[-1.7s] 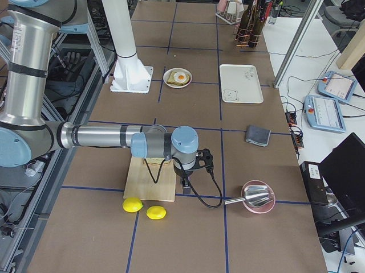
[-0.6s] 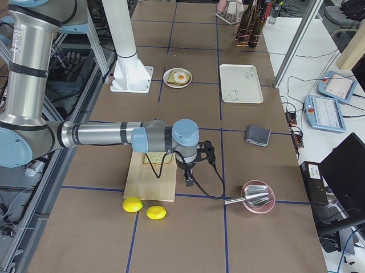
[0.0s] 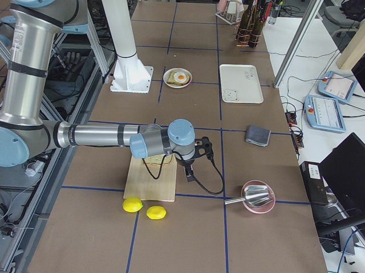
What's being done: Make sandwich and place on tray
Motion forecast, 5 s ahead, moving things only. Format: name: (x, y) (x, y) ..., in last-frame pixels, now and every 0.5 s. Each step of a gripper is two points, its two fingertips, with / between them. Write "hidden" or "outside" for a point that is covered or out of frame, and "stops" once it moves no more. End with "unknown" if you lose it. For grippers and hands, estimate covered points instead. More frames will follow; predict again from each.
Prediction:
plain bread slice: (158, 156) (158, 156) (158, 156) (158, 156) (158, 156) (158, 155) (159, 152) (164, 139) (168, 127) (172, 110) (177, 88)
robot's right gripper: (185, 159)/(190, 178) (178, 150)/(181, 167) (171, 148)/(172, 164) (167, 155)/(168, 168) (164, 156)/(165, 167) (164, 159)/(164, 164) (164, 156)/(164, 158) (165, 149)/(165, 149) (170, 134)/(171, 135) (184, 108)/(184, 108) (185, 83)/(185, 83)

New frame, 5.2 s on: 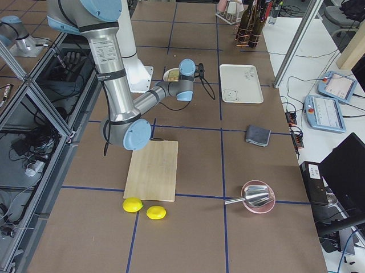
robot's left gripper: outside outside outside outside outside outside outside outside/(210, 1) (204, 21)/(200, 22) (195, 50)/(192, 52) (189, 63)/(189, 65)
robot's right gripper: (184, 75)/(184, 76) (183, 74)/(183, 75) (183, 77)/(183, 78) (184, 78)/(184, 82) (196, 79)/(194, 92) (204, 102)/(205, 115) (201, 135)/(205, 151) (196, 157)/(201, 175) (186, 161)/(189, 180) stops

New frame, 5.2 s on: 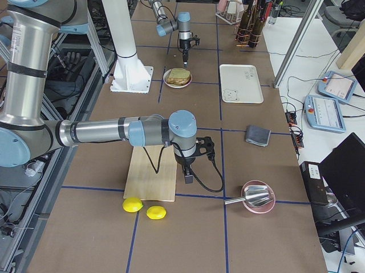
plain bread slice: (179, 75) (179, 75) (181, 75) (184, 76) (201, 69) (221, 70) (242, 75) (244, 77) stops
round white plate: (177, 78) (177, 78) (178, 78) (180, 79) (198, 73) (218, 73) (239, 78) (241, 80) stops
bread slice with fried egg: (179, 78) (179, 78) (180, 78) (182, 79) (199, 73) (219, 73) (240, 78) (242, 80) stops
robot's left gripper: (187, 67)/(186, 68) (184, 69)/(184, 71) (183, 71)/(183, 71) (184, 70)/(184, 70) (198, 63)/(198, 63) (221, 63)/(221, 63) (237, 67)/(237, 67) (239, 69)/(240, 70) (238, 60)/(240, 65) (219, 38)/(218, 42) (217, 12)/(213, 18)

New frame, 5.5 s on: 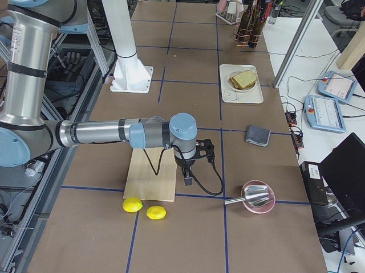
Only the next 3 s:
robot's left gripper: outside/(205, 2) outside stops

